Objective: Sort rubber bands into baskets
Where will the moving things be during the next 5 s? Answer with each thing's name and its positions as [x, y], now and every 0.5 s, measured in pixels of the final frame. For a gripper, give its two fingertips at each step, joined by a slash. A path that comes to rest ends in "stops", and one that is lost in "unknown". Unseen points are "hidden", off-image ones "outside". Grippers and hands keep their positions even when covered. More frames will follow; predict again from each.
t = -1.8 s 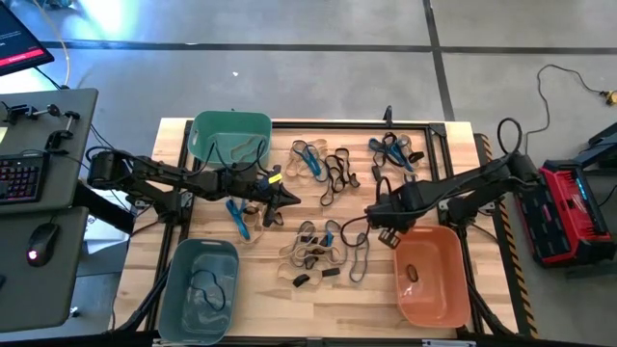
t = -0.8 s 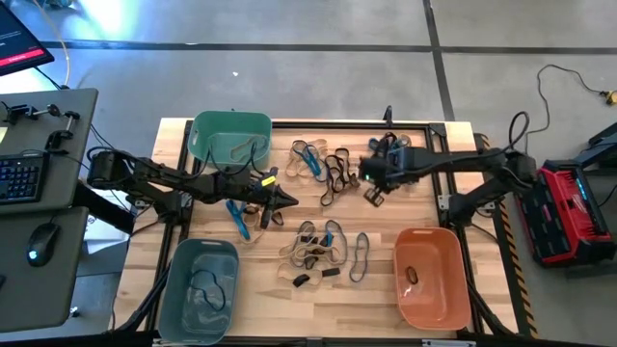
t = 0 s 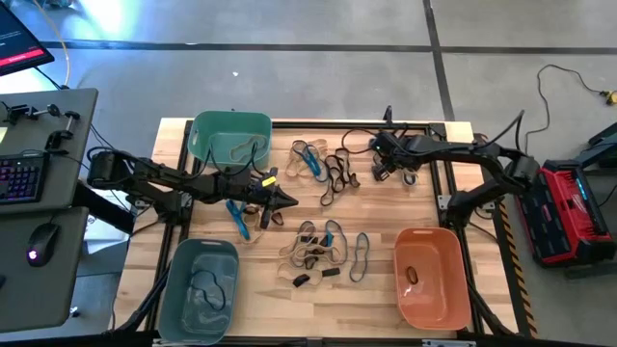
robot's right gripper: [389, 161]/[396, 156] [392, 163]/[397, 160] [385, 156]/[385, 156] [375, 164]/[375, 164] [388, 219]/[388, 219] [420, 262]/[420, 262] [426, 270]/[426, 270] [416, 289]/[417, 289] [415, 290]/[423, 284] [402, 248]/[403, 247] [356, 211]/[356, 211]

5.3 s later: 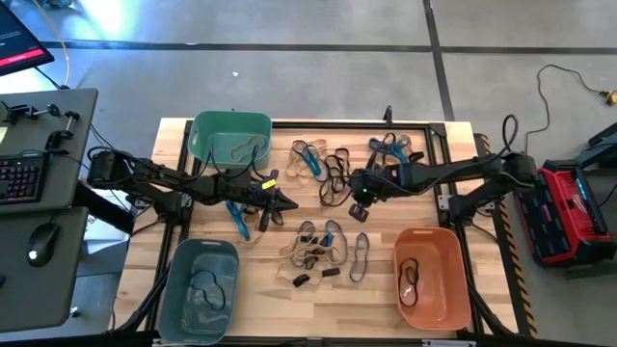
robot's right gripper: [352, 196]/[353, 194] [346, 186]/[350, 176] [346, 187]/[350, 179] [346, 187]/[346, 186] [340, 183]/[340, 183] [345, 180]/[345, 180] [344, 186]/[346, 184] [343, 182]/[347, 176] [343, 181]/[347, 176] [342, 183]/[343, 181] [345, 178]/[345, 177]

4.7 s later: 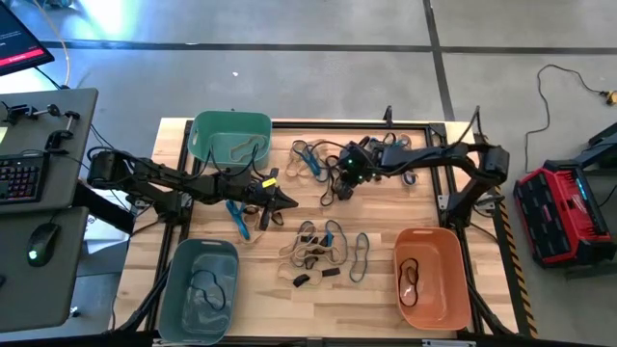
robot's left gripper: [298, 206]/[298, 206] [298, 206]/[298, 206] [298, 206]/[298, 206] [298, 206]/[298, 206] [298, 206]/[298, 206] [298, 206]/[298, 206] [298, 206]/[298, 206] [298, 206]/[298, 206] [298, 204]/[298, 204] [292, 212]/[292, 212] [279, 214]/[278, 218]
robot's right gripper: [341, 180]/[341, 179] [354, 183]/[354, 183] [382, 221]/[382, 221] [419, 260]/[419, 260] [421, 280]/[421, 280] [423, 296]/[431, 290] [402, 268]/[406, 263] [366, 235]/[366, 234] [348, 213]/[348, 213] [318, 212]/[318, 212] [319, 211]/[319, 211]

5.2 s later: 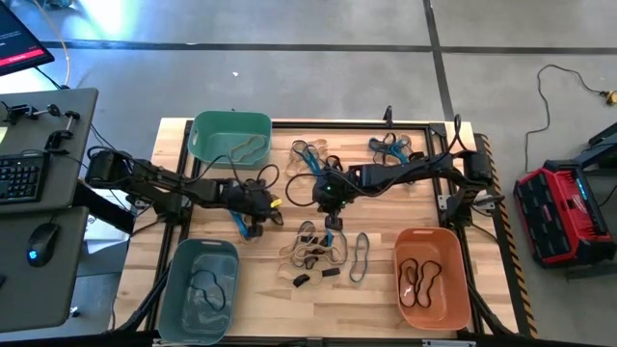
small black rubber band: [277, 218] [277, 218] [280, 216] [290, 211] [300, 209] [304, 209] [306, 217] [333, 229] hidden hidden hidden
robot's left gripper: [277, 211]/[276, 216] [274, 213]/[274, 218] [276, 215]/[276, 216] [294, 206]/[294, 206] [301, 205]/[301, 205] [301, 205]/[301, 205] [301, 195]/[302, 201] stops
robot's right gripper: [319, 211]/[319, 211] [317, 211]/[317, 211] [316, 213]/[316, 212] [303, 214]/[304, 204] [298, 215]/[299, 205] [298, 205]/[298, 205] [304, 211]/[304, 210] [352, 233]/[352, 233] [408, 261]/[408, 261] [412, 265]/[412, 265] [425, 281]/[425, 281]

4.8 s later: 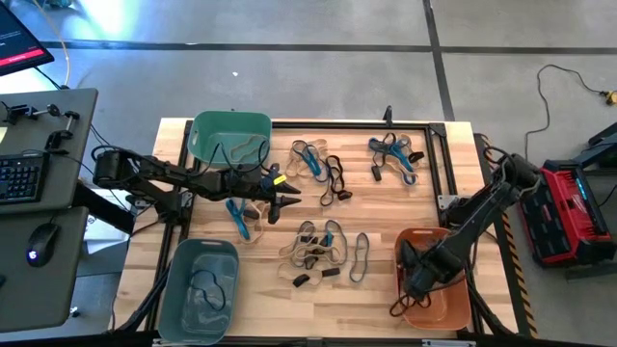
robot's right gripper: [419, 274]/[419, 274] [428, 287]/[429, 285] [421, 272]/[423, 266] [388, 222]/[389, 221] [375, 175]/[377, 172] [370, 165]/[377, 160] [370, 157]/[378, 153] [369, 161]/[372, 159] [367, 162]/[367, 162] [376, 166]/[376, 166] [379, 205]/[379, 205]

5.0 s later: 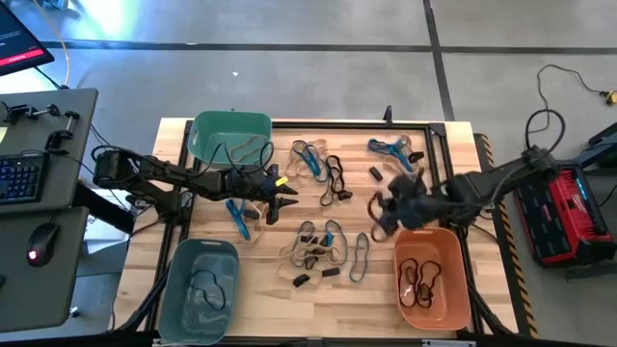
robot's right gripper: [379, 205]/[379, 205] [395, 250]/[395, 250] [436, 263]/[436, 263] [421, 278]/[422, 278] [416, 276]/[423, 269] [378, 251]/[383, 242] [328, 240]/[329, 230] [323, 244]/[323, 235] [325, 245]/[324, 240] [323, 239]/[323, 239] [327, 243]/[327, 239]

